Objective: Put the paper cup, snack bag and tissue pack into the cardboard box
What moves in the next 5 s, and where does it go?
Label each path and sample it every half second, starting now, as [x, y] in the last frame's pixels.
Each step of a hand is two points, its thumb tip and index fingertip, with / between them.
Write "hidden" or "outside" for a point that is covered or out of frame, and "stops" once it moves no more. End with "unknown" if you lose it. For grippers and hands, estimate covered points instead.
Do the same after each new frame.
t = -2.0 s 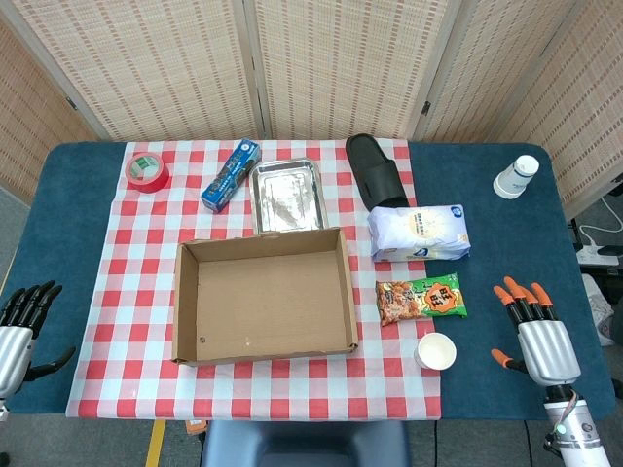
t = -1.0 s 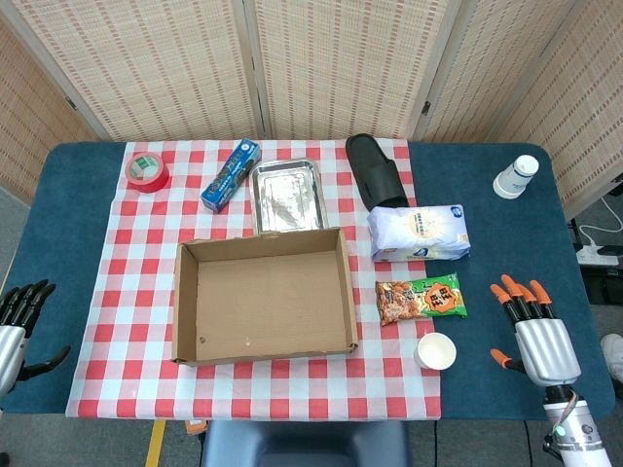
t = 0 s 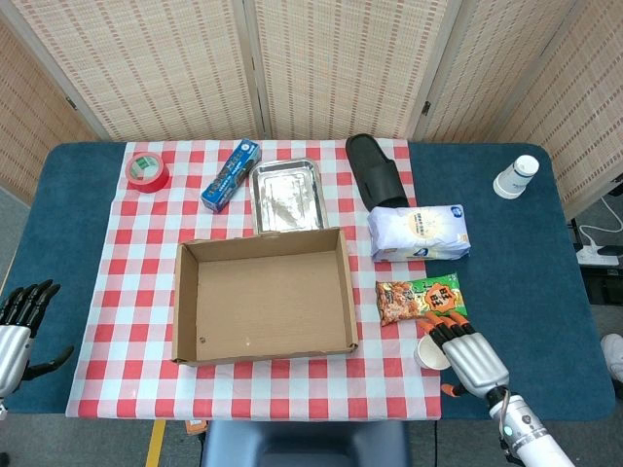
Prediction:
white paper cup: [434, 351] [434, 351] [435, 351] [436, 347] [409, 314] [318, 291] [260, 297] [238, 295] [236, 290] [236, 297] [237, 304]
right robot hand: [442, 386]/[419, 322] [430, 377]/[412, 333] [428, 371]/[419, 337] [431, 363]/[422, 329] [405, 332]/[395, 294] [313, 308]/[303, 271] [287, 307]/[258, 247] [350, 297]/[323, 228] [415, 312]/[398, 248] [431, 324]/[416, 265] [425, 325]/[409, 269]

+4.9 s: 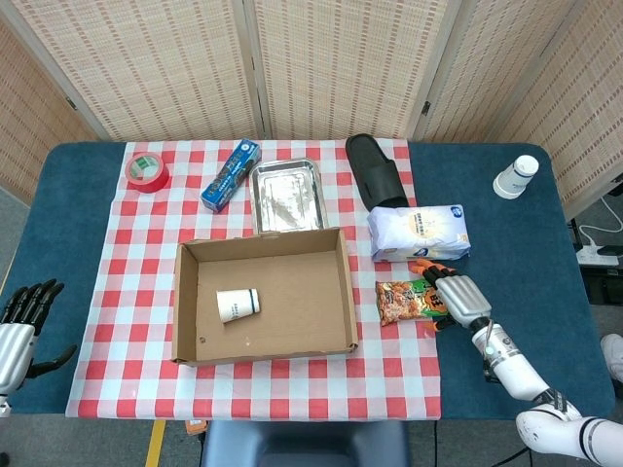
white paper cup: [237, 305] [237, 301] [236, 291] [236, 297] [237, 303] [236, 296] [236, 292] [236, 297] [237, 300] [236, 297] [236, 295]
green and orange snack bag: [421, 299] [421, 299] [421, 299] [426, 303] [429, 299] [399, 255] [297, 262] [295, 283] [298, 298] [304, 301] [304, 301]
right robot hand: [425, 325]/[410, 269] [422, 327]/[408, 272] [419, 321]/[408, 276] [426, 314]/[418, 285] [430, 306]/[423, 276] [405, 264]/[397, 229] [306, 271]/[298, 234] [297, 288]/[275, 229] [296, 295]/[270, 222] [323, 278]/[298, 207] [418, 260]/[400, 193]

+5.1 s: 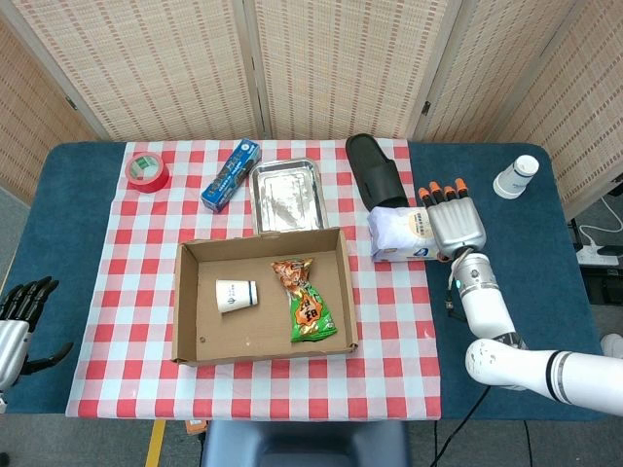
white paper cup: [236, 295] [237, 301] [237, 298] [236, 295] [236, 298] [236, 299] [236, 297] [236, 298] [226, 283] [218, 276] [217, 275]
pale blue tissue pack: [419, 233] [419, 233] [419, 233] [419, 233] [416, 227] [385, 227] [312, 246] [284, 282] [275, 300] stops
right robot hand: [437, 257]/[421, 190] [444, 256]/[430, 192] [428, 257]/[410, 199] [414, 257]/[399, 203] [409, 248]/[401, 203] [379, 250]/[368, 201] [312, 273]/[292, 218] [287, 306]/[262, 252] [279, 306]/[246, 243] [360, 258]/[333, 188] [498, 295]/[488, 227]

